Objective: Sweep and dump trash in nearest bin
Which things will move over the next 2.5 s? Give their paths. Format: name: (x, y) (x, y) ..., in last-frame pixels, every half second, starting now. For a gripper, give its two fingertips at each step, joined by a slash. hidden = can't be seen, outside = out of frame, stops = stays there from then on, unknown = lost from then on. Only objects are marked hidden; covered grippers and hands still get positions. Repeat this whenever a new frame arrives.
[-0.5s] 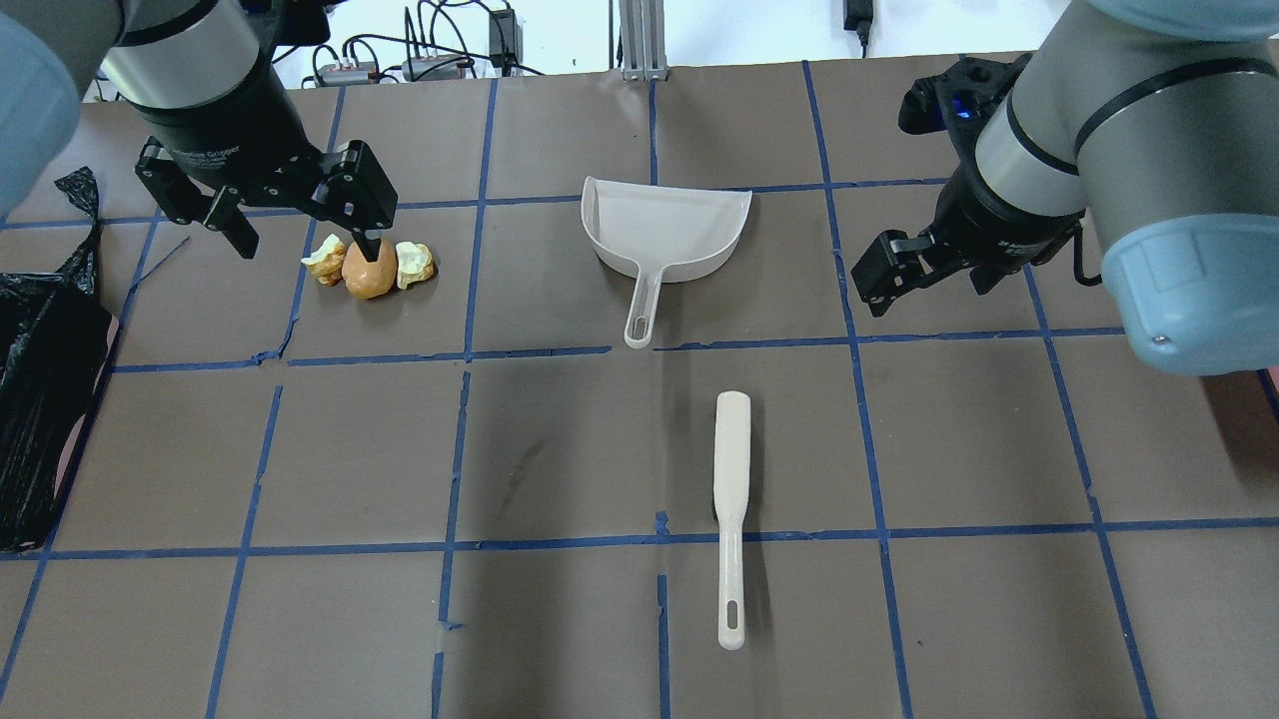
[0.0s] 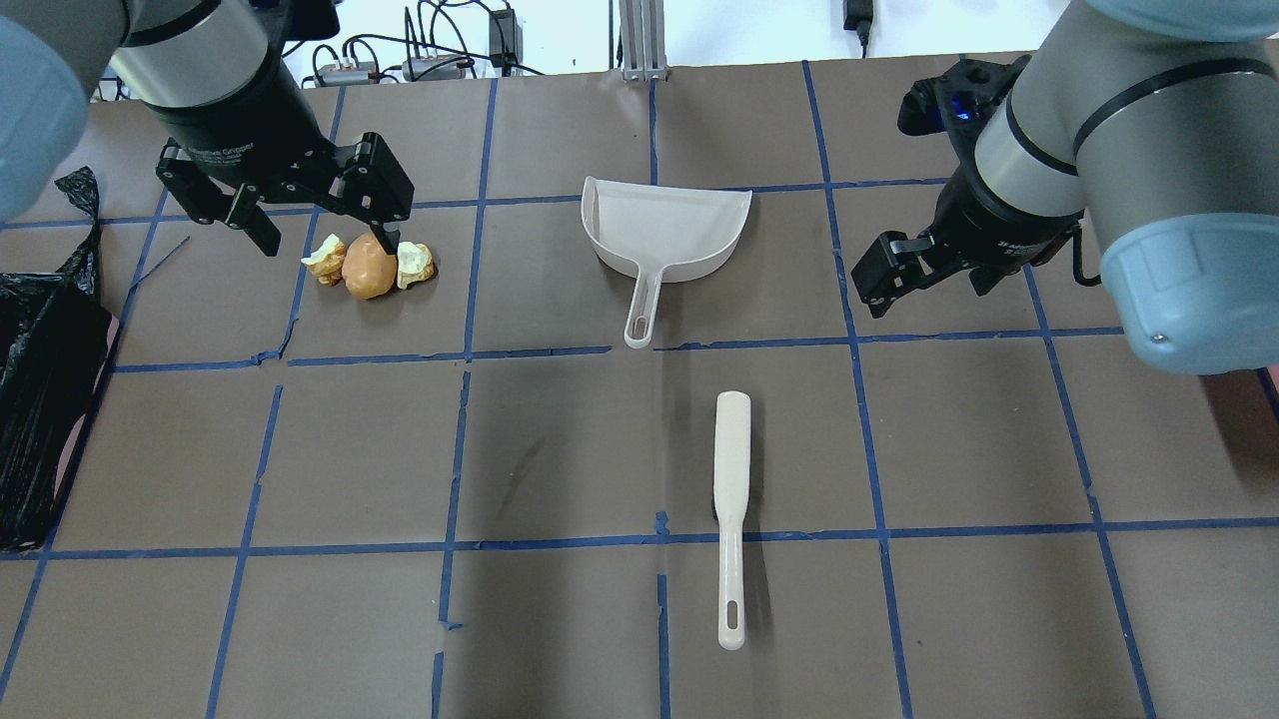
robot's left gripper: (285, 251)/(393, 248) (317, 257)/(419, 251) (486, 259)/(570, 253) (580, 276)/(657, 278) (615, 296)/(686, 303) (619, 310)/(685, 318)
robot's right gripper: (876, 306)/(972, 286) (870, 323)/(967, 308) (854, 391)/(953, 391) (852, 461)/(953, 466) (847, 482)/(947, 489) (846, 477)/(946, 484)

